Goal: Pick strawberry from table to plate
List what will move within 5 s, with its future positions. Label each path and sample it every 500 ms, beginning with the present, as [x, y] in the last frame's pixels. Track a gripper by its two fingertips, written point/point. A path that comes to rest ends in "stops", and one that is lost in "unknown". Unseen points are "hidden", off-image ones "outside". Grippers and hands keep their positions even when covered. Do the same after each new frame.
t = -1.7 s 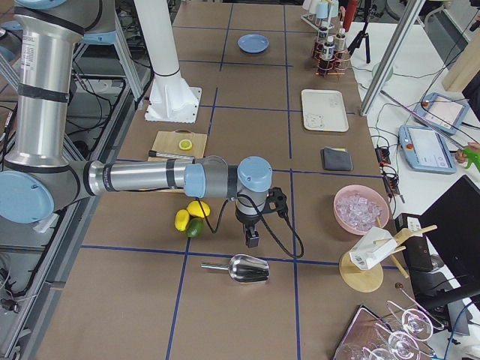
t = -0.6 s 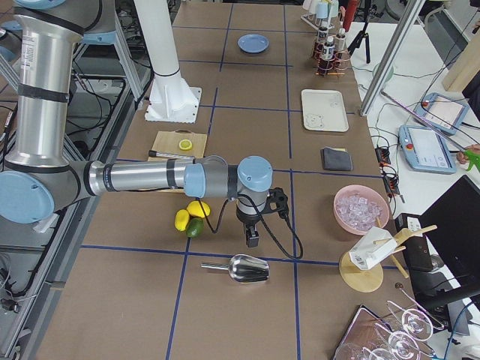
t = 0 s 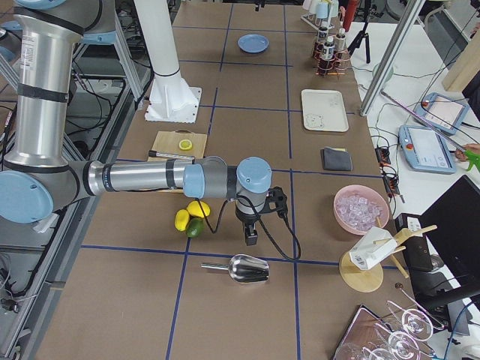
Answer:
blue plate: [253, 43] [253, 43] [253, 43] [253, 43] [253, 44] [255, 45] [256, 46] [256, 53] [253, 71] [250, 89] [248, 102]
robot's left gripper: [263, 9]/[257, 13] [259, 28]/[254, 31] [261, 35]/[257, 38] [261, 36]/[258, 40] [260, 38]/[257, 41] [259, 40]/[258, 41] [258, 41]/[257, 41] [259, 44]/[259, 44] [250, 70]/[250, 70] [248, 88]/[248, 88] [247, 95]/[247, 95]

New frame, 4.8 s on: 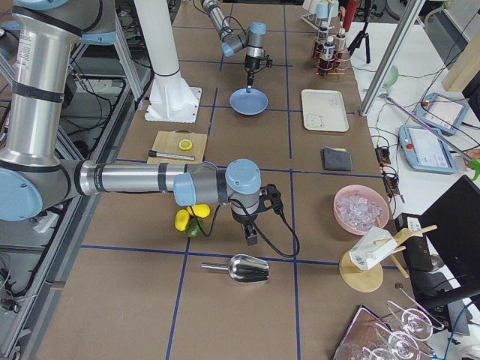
robot's left gripper: [248, 93]/[248, 93] [247, 96]/[247, 96] [247, 96]/[247, 97] [247, 95]/[247, 97] [246, 86]/[246, 88] [248, 78]/[247, 78] [247, 72]/[247, 73] [247, 72]/[247, 73] [247, 73]/[247, 73] [247, 72]/[247, 73] [248, 67]/[249, 67]
robot's right gripper: [242, 215]/[250, 239] [242, 215]/[249, 239] [242, 214]/[249, 239] [241, 214]/[248, 238] [241, 206]/[244, 229] [244, 193]/[244, 214] [247, 189]/[248, 208] [248, 195]/[249, 213] [249, 199]/[250, 209] [248, 196]/[249, 203] [254, 152]/[253, 158]

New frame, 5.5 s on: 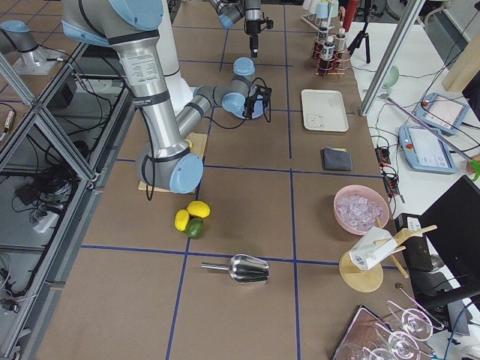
robot's left gripper: [253, 59]/[255, 59] [254, 58]/[257, 59] [254, 59]/[256, 59] [254, 59]/[256, 59] [254, 59]/[256, 59] [254, 59]/[256, 59] [254, 58]/[256, 59] [254, 57]/[256, 57] [257, 46]/[256, 48] [264, 22]/[258, 27] [271, 0]/[265, 6]
robot's right gripper: [252, 114]/[250, 119] [251, 101]/[248, 105] [250, 104]/[248, 108] [249, 107]/[246, 111] [248, 107]/[246, 111] [248, 107]/[246, 111] [250, 100]/[245, 111] [251, 94]/[246, 106] [249, 112]/[246, 126] [255, 148]/[257, 166] [257, 187]/[262, 209]

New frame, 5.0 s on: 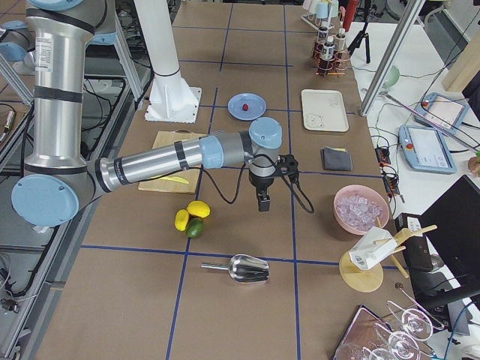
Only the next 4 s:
robot's left gripper: [271, 0]/[265, 6] outside outside outside outside outside outside outside outside
robot's right gripper: [257, 187]/[262, 209] [249, 203]/[252, 227] [245, 208]/[248, 233] [247, 210]/[250, 235] stops

